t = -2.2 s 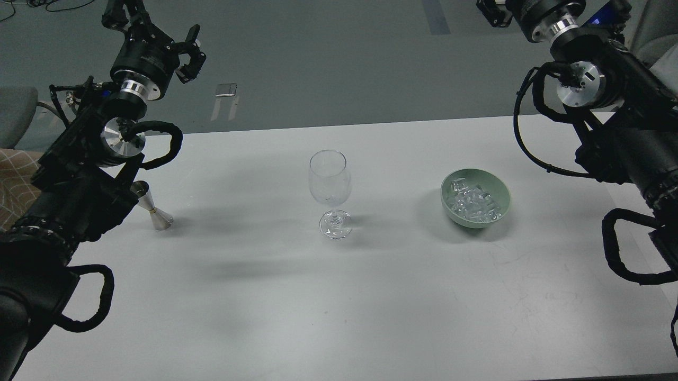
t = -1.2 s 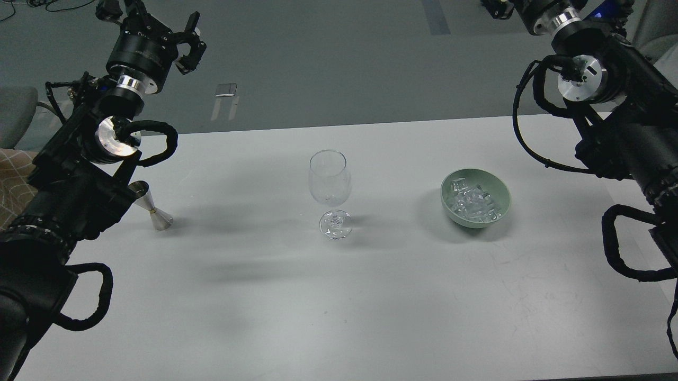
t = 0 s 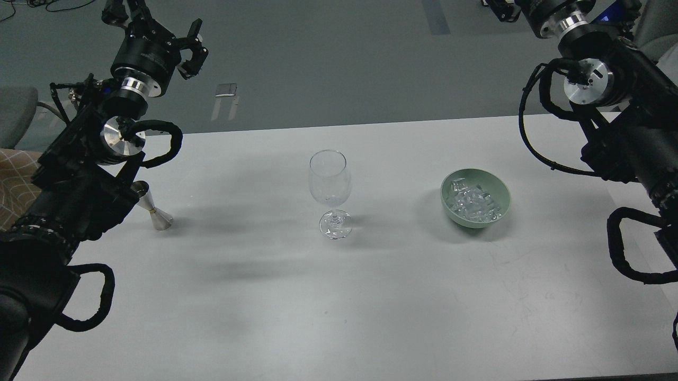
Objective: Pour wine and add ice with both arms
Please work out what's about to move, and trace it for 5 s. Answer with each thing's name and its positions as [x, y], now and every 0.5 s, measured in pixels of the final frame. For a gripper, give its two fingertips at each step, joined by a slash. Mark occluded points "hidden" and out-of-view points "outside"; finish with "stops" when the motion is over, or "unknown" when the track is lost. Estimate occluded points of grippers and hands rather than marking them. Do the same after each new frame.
robot's left gripper: outside/[194, 20] outside/[197, 20] outside/[200, 21] outside/[168, 27] [82, 78]/[144, 113] [95, 193]/[153, 211] [128, 220]/[178, 233] [141, 215]/[190, 227] [128, 214]/[176, 223] [125, 212]/[167, 215] [127, 211]/[162, 213]

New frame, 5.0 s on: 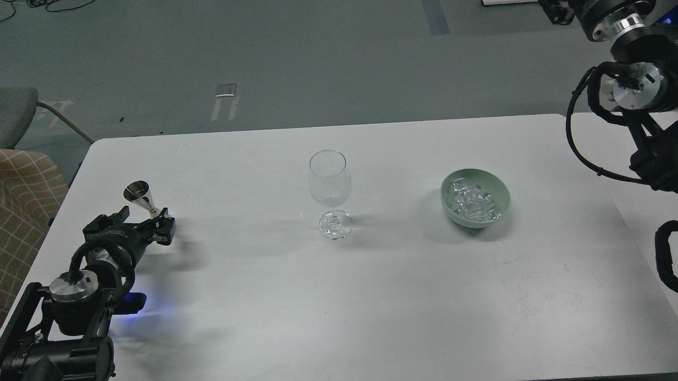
metal jigger: [149, 205] [145, 205] [139, 204] [131, 186] [113, 148] [116, 112] [168, 101] [222, 102] [254, 111] [268, 120] [274, 122]
robot's left gripper: [127, 211]/[162, 212] [126, 203]/[160, 204] [132, 193]/[146, 194] [134, 188]/[140, 188] [104, 136]/[110, 136] [120, 102]/[124, 102] [181, 95]/[181, 95] [226, 95]/[226, 95] [274, 102]/[274, 102] [276, 115]/[276, 115] [283, 114]/[283, 114]

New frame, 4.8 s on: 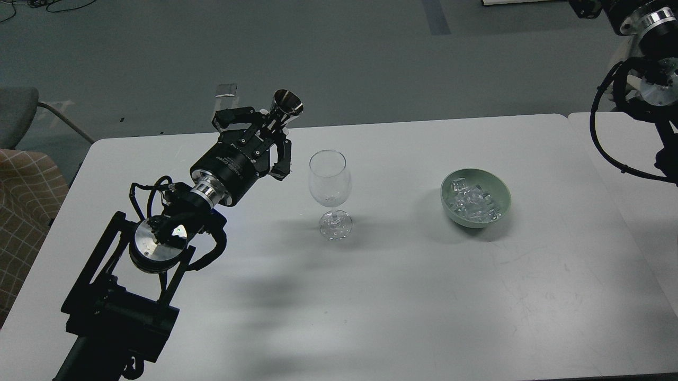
metal jigger: [274, 120] [273, 125] [285, 126] [286, 127] [287, 128] [289, 129] [288, 127] [291, 132] [288, 135] [291, 135] [296, 135]
robot's left gripper: [282, 112]/[282, 112] [281, 117]/[281, 117] [292, 117]/[292, 117] [292, 119]/[292, 119] [292, 117]/[292, 117] [293, 118]/[293, 118] [292, 115]/[292, 115] [294, 119]/[294, 119] [292, 119]/[292, 119] [305, 125]/[305, 125] [302, 124]/[302, 124]

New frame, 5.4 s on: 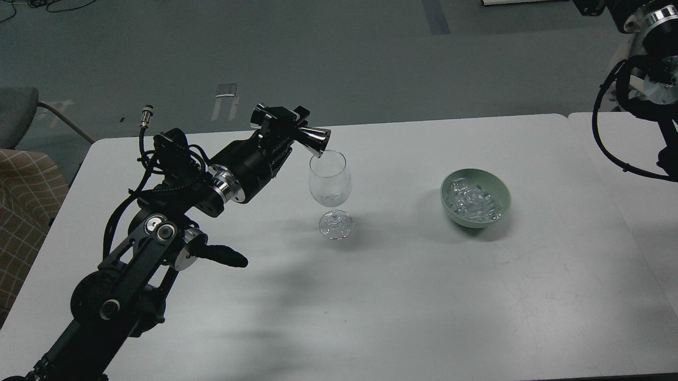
metal jigger: [300, 134] [295, 123] [255, 90] [185, 114] [178, 154] [177, 170] [178, 176] [178, 181] [176, 182] [171, 180] [169, 180]
robot's left gripper: [303, 115]/[303, 115] [298, 113]/[298, 113] [257, 66]/[257, 66] [185, 108]/[185, 108] [179, 153]/[179, 153] [178, 166]/[181, 168] [171, 162]/[185, 167] [164, 160]/[192, 169] [161, 156]/[192, 167] [144, 148]/[187, 163] [127, 93]/[176, 113]

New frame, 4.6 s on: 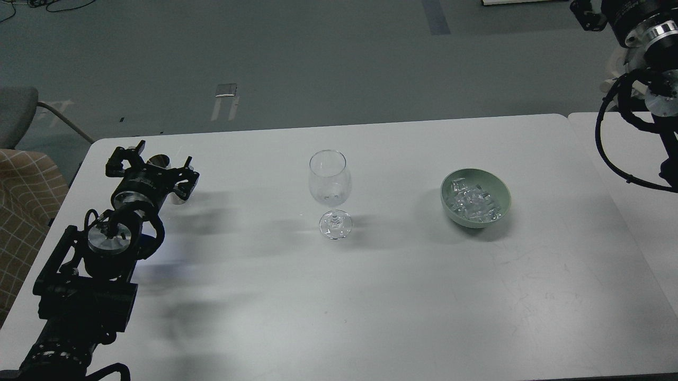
robot's left gripper: [143, 145]/[187, 160] [125, 79]/[175, 103] [107, 18]/[161, 54] [82, 6]/[143, 38] [81, 14]/[139, 50] [74, 16]/[134, 51] [64, 14]/[125, 49] [66, 14]/[128, 48] [50, 28]/[113, 59] stops
robot's right gripper: outside outside outside outside outside [506, 52]/[544, 49] [488, 165]/[516, 153] [459, 201]/[485, 187] [461, 202]/[487, 188] [465, 206]/[489, 193] [467, 207]/[483, 199]

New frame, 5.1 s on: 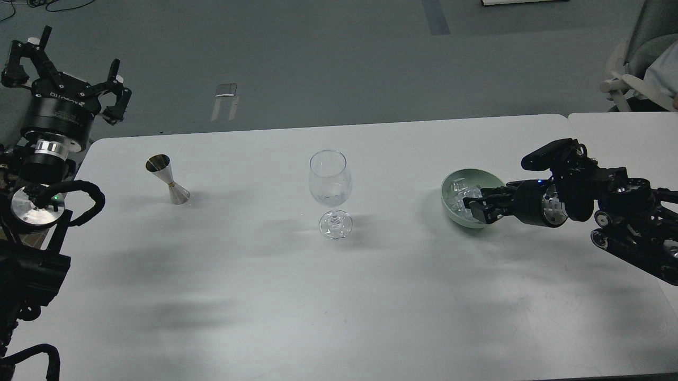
clear ice cube: [471, 204] [467, 202] [470, 199] [469, 159] [413, 91] [336, 107] [304, 144] [313, 143] [325, 164] [333, 192] [334, 195]
robot's left gripper: [47, 30]/[111, 60] [45, 28]/[109, 59] [42, 32]/[106, 62] [31, 31]/[96, 61] [19, 25]/[86, 56] [6, 25]/[74, 57] [2, 24]/[72, 55] outside/[70, 55] outside/[66, 53] outside/[59, 52] outside/[67, 57]
robot's right gripper: [468, 207]/[483, 199] [462, 205]/[476, 197] [464, 203]/[475, 198] [466, 167]/[476, 162] [413, 95]/[423, 89] [326, 111]/[336, 104] [293, 148]/[303, 141] [305, 147]/[316, 139] [317, 145]/[330, 136] [313, 159]/[338, 140] [328, 49]/[365, 41]

